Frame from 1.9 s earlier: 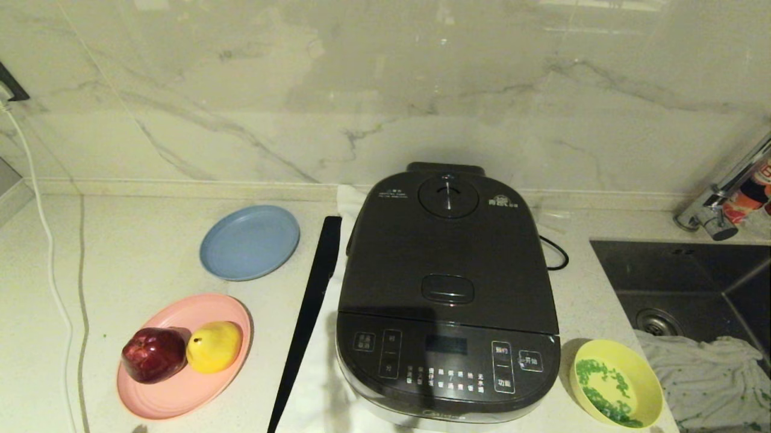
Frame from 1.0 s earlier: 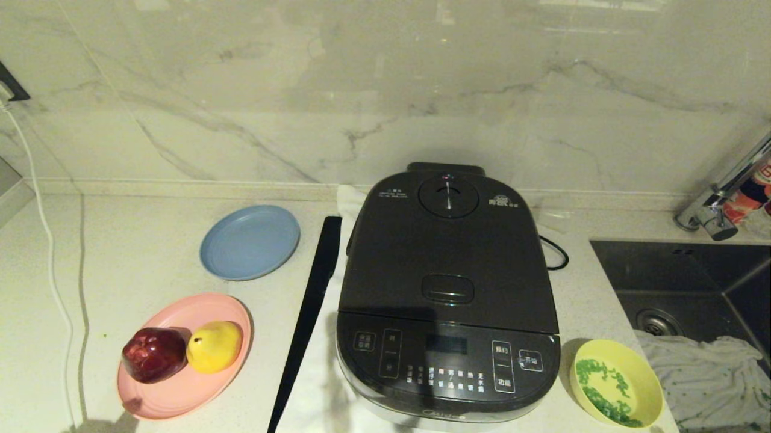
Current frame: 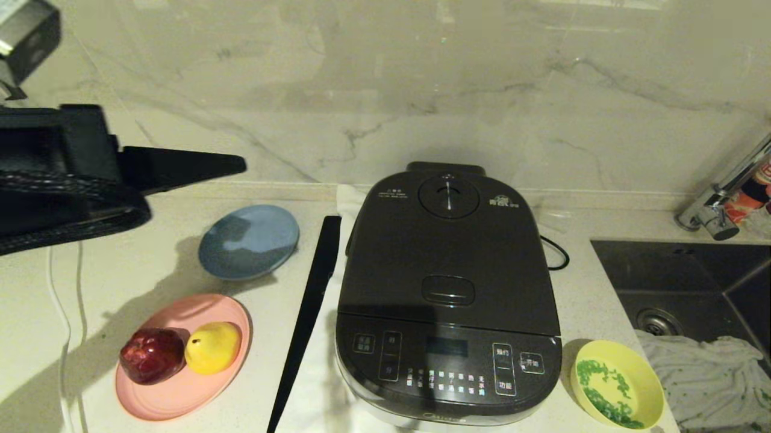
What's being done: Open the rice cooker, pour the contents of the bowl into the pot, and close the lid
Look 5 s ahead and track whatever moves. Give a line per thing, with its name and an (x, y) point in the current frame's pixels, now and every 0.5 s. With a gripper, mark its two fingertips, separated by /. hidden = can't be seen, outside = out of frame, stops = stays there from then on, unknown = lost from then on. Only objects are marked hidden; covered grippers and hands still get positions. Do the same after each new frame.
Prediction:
black rice cooker lid: (448, 249) (448, 249) (448, 249) (448, 249) (448, 249) (448, 249) (448, 249) (448, 249) (449, 248) (457, 237) (475, 185)
left gripper: (246, 166)/(243, 161) (330, 200)/(328, 195) (408, 225)/(405, 220) (440, 249)/(438, 245) (452, 271)/(450, 266) (446, 290)/(444, 285) (445, 297)/(442, 292) (445, 298)/(442, 293) (449, 295)/(446, 290) (441, 262)/(439, 257) (391, 184)/(388, 177)

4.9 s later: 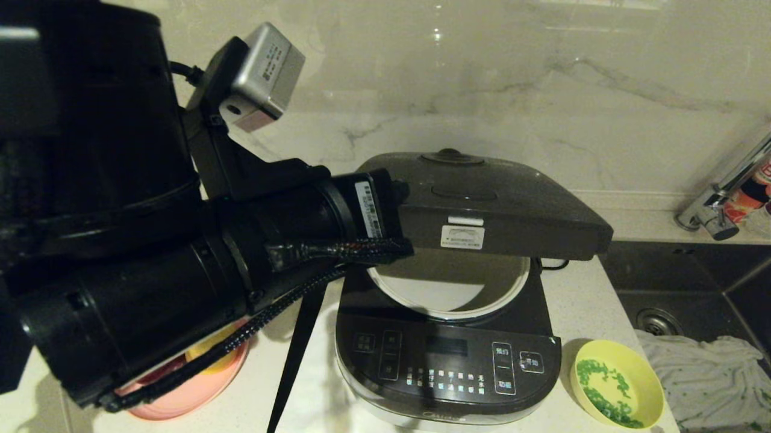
black rice cooker lid: (475, 203) (475, 135) (475, 110) (475, 109) (476, 91) (471, 80) stops
left gripper: (407, 192)/(405, 186) (345, 160)/(342, 152) (361, 229)/(359, 221) (463, 202)/(460, 196) (522, 123)/(518, 118) (516, 110)/(512, 105) (494, 102)/(490, 97) (405, 118)/(402, 112) outside outside outside

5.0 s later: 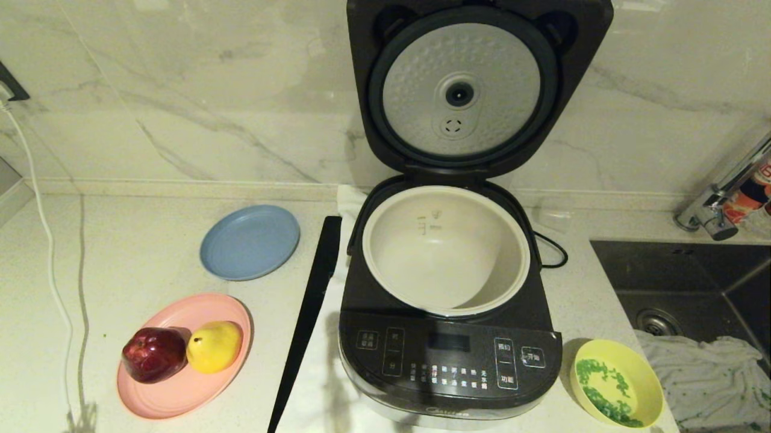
right gripper: outside outside outside outside outside outside outside outside (708, 260)/(741, 245) (688, 255)/(722, 241) (671, 251)/(706, 239)

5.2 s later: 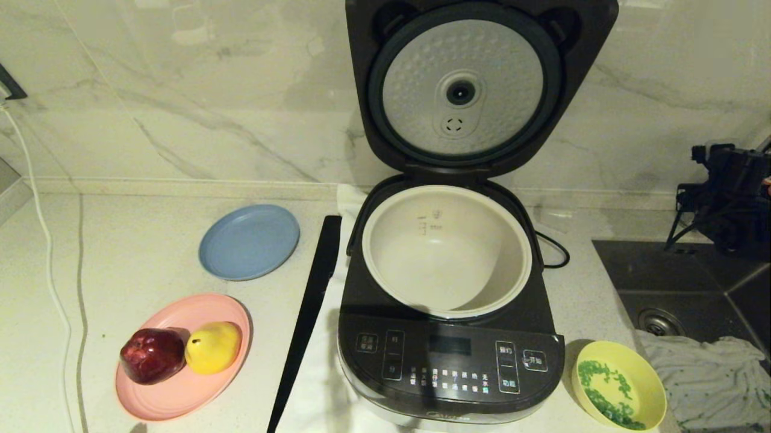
right gripper: (665, 250)/(701, 238) (667, 254)/(703, 242) (672, 258)/(707, 245) (677, 261)/(712, 248) (678, 259)/(709, 243) (687, 257)/(703, 238) (712, 297)/(721, 281) (689, 349)/(699, 345) (663, 373)/(676, 376) (645, 381)/(660, 389) (628, 390)/(644, 402)

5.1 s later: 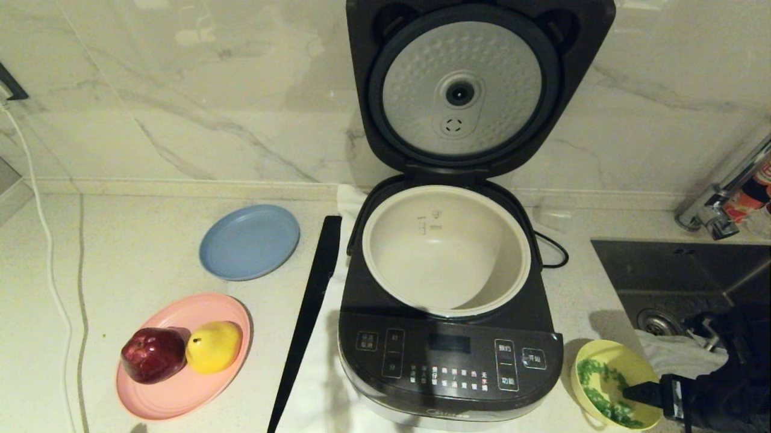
yellow bowl with chopped greens: (616, 384) (616, 384) (619, 385) (629, 382) (657, 356) (711, 318) hidden hidden hidden hidden hidden
right gripper: (623, 392)/(640, 405) (621, 394)/(635, 407) (631, 399)/(637, 406) (642, 394)/(646, 399) (675, 370)/(678, 376) (730, 338)/(734, 344) outside outside outside outside outside

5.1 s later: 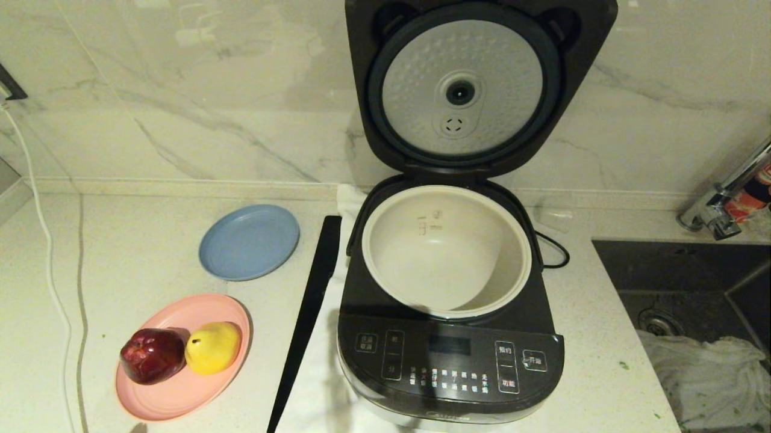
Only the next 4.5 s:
yellow bowl with chopped greens: hidden hidden hidden (764, 302) (695, 283) (645, 279) (576, 248) (504, 220) (455, 211) (442, 203)
right gripper: outside outside outside outside (713, 301)/(716, 308) (671, 287)/(675, 294) (599, 254)/(603, 260) (525, 224)/(530, 230) (479, 214)/(483, 219) (465, 206)/(468, 211)

